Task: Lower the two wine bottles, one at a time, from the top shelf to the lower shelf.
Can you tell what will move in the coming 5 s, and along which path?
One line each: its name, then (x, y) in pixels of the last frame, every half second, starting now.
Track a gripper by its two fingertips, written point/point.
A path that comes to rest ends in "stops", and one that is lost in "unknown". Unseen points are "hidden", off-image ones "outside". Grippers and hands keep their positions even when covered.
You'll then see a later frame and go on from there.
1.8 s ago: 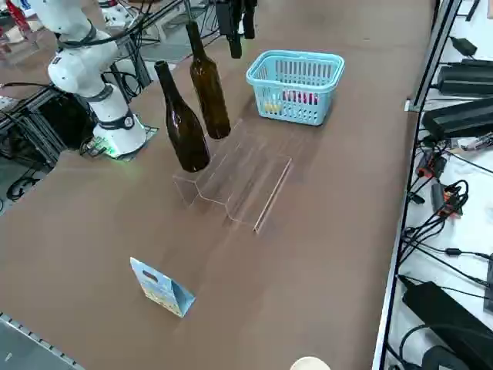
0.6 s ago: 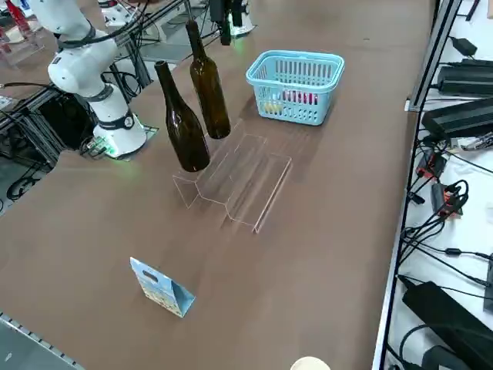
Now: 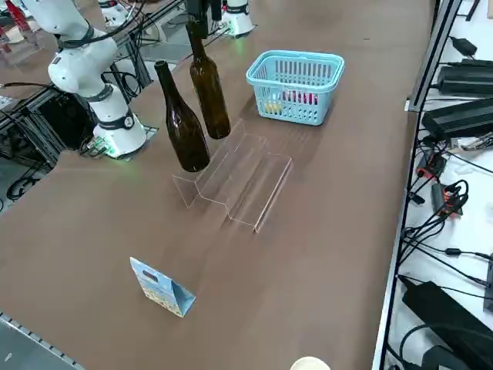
slim brown wine bottle: (210, 88) (210, 88) (210, 88) (210, 88) (210, 88) (210, 88) (210, 88) (210, 88) (210, 88) (218, 88) (226, 89)
gripper: (203, 38)/(217, 21) (195, 43)/(209, 27) (191, 44)/(204, 29) (186, 45)/(198, 32) (186, 45)/(197, 34) (186, 46)/(196, 35) (186, 46)/(195, 37) (187, 46)/(196, 37) (189, 45)/(196, 38) (191, 45)/(197, 38) (203, 45)/(209, 38)

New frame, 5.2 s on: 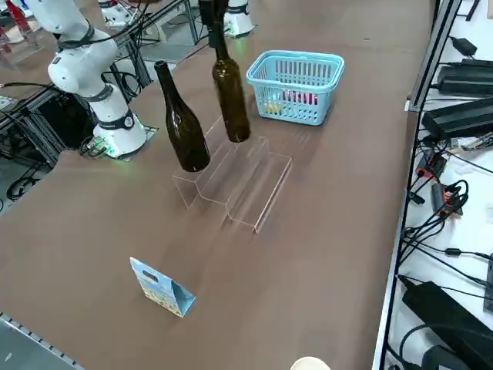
slim brown wine bottle: (230, 89) (247, 96) (262, 103) (269, 111) (269, 120) (270, 125) (271, 129) stops
gripper: (216, 46)/(220, 40) (240, 58)/(243, 51) (248, 61)/(250, 54) (257, 73)/(259, 66) (260, 85)/(261, 77) (262, 92)/(262, 84) (264, 96)/(264, 88) (265, 97)/(264, 79) (267, 84)/(266, 66) (244, 43)/(245, 28) (200, 61)/(207, 42)

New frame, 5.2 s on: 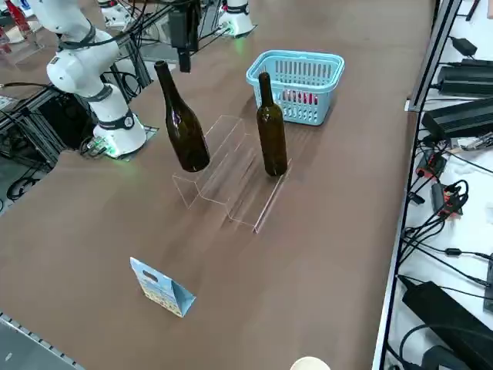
wide dark wine bottle: (183, 124) (183, 124) (183, 124) (183, 124) (183, 124) (183, 124) (183, 124) (183, 125) (188, 126) (205, 129) (224, 134)
gripper: (185, 71)/(194, 51) (168, 80)/(179, 60) (159, 85)/(169, 65) (156, 89)/(166, 72) (158, 89)/(166, 75) (160, 89)/(167, 76) (161, 89)/(167, 78) (161, 88)/(166, 79) (162, 87)/(166, 79) (176, 82)/(179, 74) (212, 91)/(210, 83)

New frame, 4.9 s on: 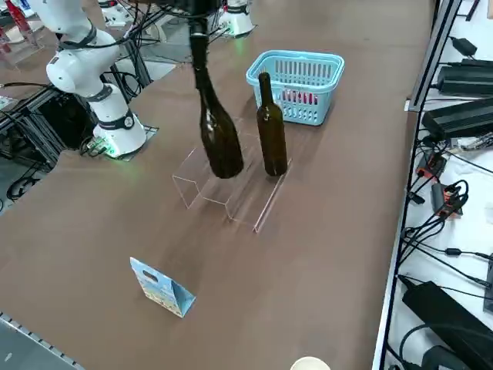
wide dark wine bottle: (219, 131) (241, 143) (253, 154) (254, 162) (255, 167) stops
gripper: (202, 87)/(202, 79) (235, 106)/(230, 97) (251, 123)/(245, 114) (254, 136)/(247, 127) (250, 142)/(244, 132) (250, 142)/(244, 132) (254, 143)/(241, 123) (253, 124)/(241, 102) (248, 59)/(243, 41) (224, 14)/outside (216, 27)/(230, 9)

